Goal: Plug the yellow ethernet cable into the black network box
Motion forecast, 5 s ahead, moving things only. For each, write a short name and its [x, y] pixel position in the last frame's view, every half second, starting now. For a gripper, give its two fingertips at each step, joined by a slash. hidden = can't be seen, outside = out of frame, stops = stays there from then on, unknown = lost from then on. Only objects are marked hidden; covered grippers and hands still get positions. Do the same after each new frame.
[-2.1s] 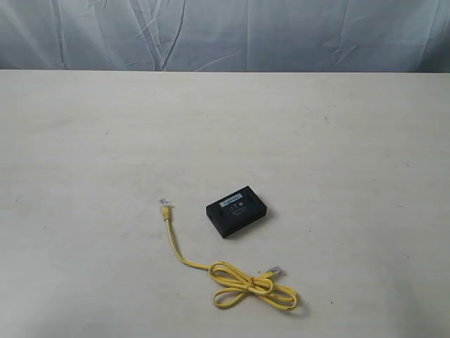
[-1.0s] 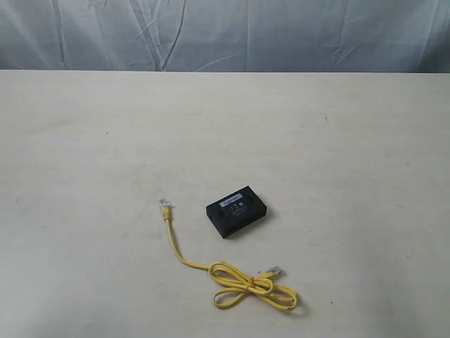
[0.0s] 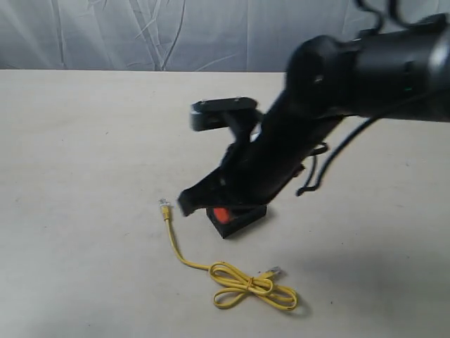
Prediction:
yellow ethernet cable: [239, 275] [239, 275] [239, 275] [239, 275] [261, 258] [305, 251] [353, 265] [385, 281] [373, 287] [368, 275] [363, 269]
robot's left gripper: outside outside outside outside outside outside outside outside [77, 135]/[78, 135] [193, 163]/[193, 164] [223, 185]/[223, 185]
robot's right gripper: [221, 217]/[221, 217] [164, 228]/[164, 228] [154, 234]/[164, 230] [161, 225]/[175, 220] [166, 231]/[168, 230] [289, 212]/[291, 211] [293, 234]/[295, 233] [303, 254]/[305, 253] [280, 258]/[282, 257] [281, 257]/[282, 255] [275, 252]/[276, 251]

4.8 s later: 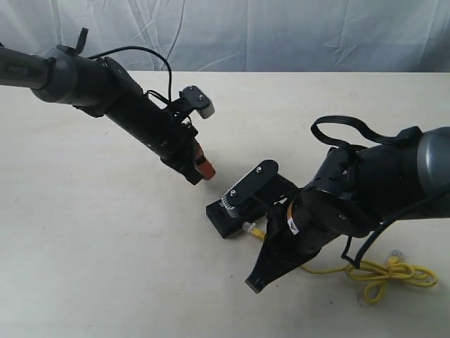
yellow ethernet cable: [364, 270] [361, 268] [359, 265] [357, 263] [357, 265] [359, 274] [359, 277] [357, 277] [356, 275] stops
robot's left gripper: [215, 178]/[215, 178] [224, 195]/[224, 196] [230, 200]/[230, 200] [232, 203]/[232, 203] [232, 205]/[232, 205] [232, 205]/[232, 205] [231, 204]/[232, 204] [229, 203]/[229, 203] [213, 208]/[213, 208] [211, 216]/[212, 216] [212, 214]/[212, 214]
robot's right gripper: [276, 253]/[277, 251] [275, 252]/[276, 250] [275, 255]/[276, 253] [270, 254]/[272, 252] [269, 253]/[271, 252] [269, 261]/[271, 259] [266, 258]/[268, 257] stops

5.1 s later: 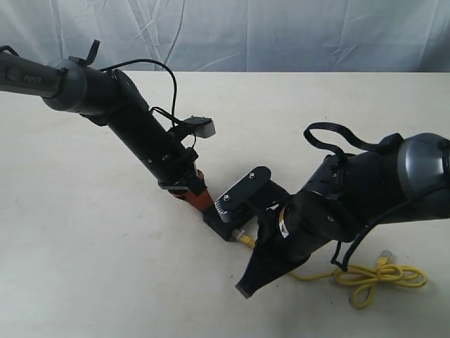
robot's left gripper: [212, 214]/[212, 214] [212, 214]/[212, 214] [212, 214]/[212, 214] [212, 214]/[212, 214] [212, 215]/[212, 215] [199, 199]/[199, 199] [100, 115]/[100, 115] outside outside stops
robot's right gripper: [265, 260]/[266, 259] [263, 260]/[264, 259] [264, 264]/[265, 263] [259, 259]/[260, 258] [258, 257]/[260, 256] [246, 255]/[267, 238] [345, 168]/[346, 168] outside outside outside outside

